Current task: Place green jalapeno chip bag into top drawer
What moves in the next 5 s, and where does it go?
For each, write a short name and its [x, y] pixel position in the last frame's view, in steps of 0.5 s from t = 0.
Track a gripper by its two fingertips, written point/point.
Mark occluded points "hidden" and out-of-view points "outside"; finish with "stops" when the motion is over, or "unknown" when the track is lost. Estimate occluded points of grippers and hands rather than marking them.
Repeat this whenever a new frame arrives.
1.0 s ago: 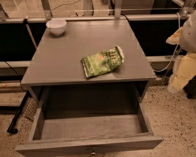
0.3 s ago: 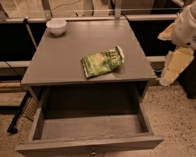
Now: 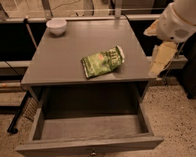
green jalapeno chip bag: [103, 62] [103, 62] [103, 62] [103, 62] [103, 62] [103, 62] [103, 62] [103, 62] [102, 63] [105, 59] [110, 61]
robot gripper with yellow fingers: [152, 76]/[144, 33] [134, 68]/[130, 32] [121, 64]/[122, 34] [119, 64]/[120, 34] [116, 62]/[118, 35] [114, 62]/[116, 37] [114, 63]/[117, 40] [112, 63]/[115, 45] [110, 60]/[111, 54] [112, 55]/[113, 53] [118, 55]/[119, 52]

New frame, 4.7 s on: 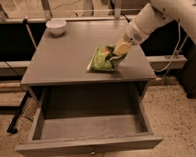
green jalapeno chip bag: [107, 58] [112, 62] [115, 65] [115, 72] [113, 85] [110, 98] [108, 104] [108, 106] [107, 109] [105, 110] [105, 110]
robot gripper with yellow fingers: [114, 54]/[114, 52] [120, 56]/[121, 53] [123, 59]/[124, 55] [123, 65]/[124, 61] [119, 78]/[120, 75] [116, 92]/[117, 88] [114, 98]/[115, 95] [114, 101]/[115, 98] [113, 105]/[114, 102] [111, 106]/[112, 103] [111, 106]/[112, 103]

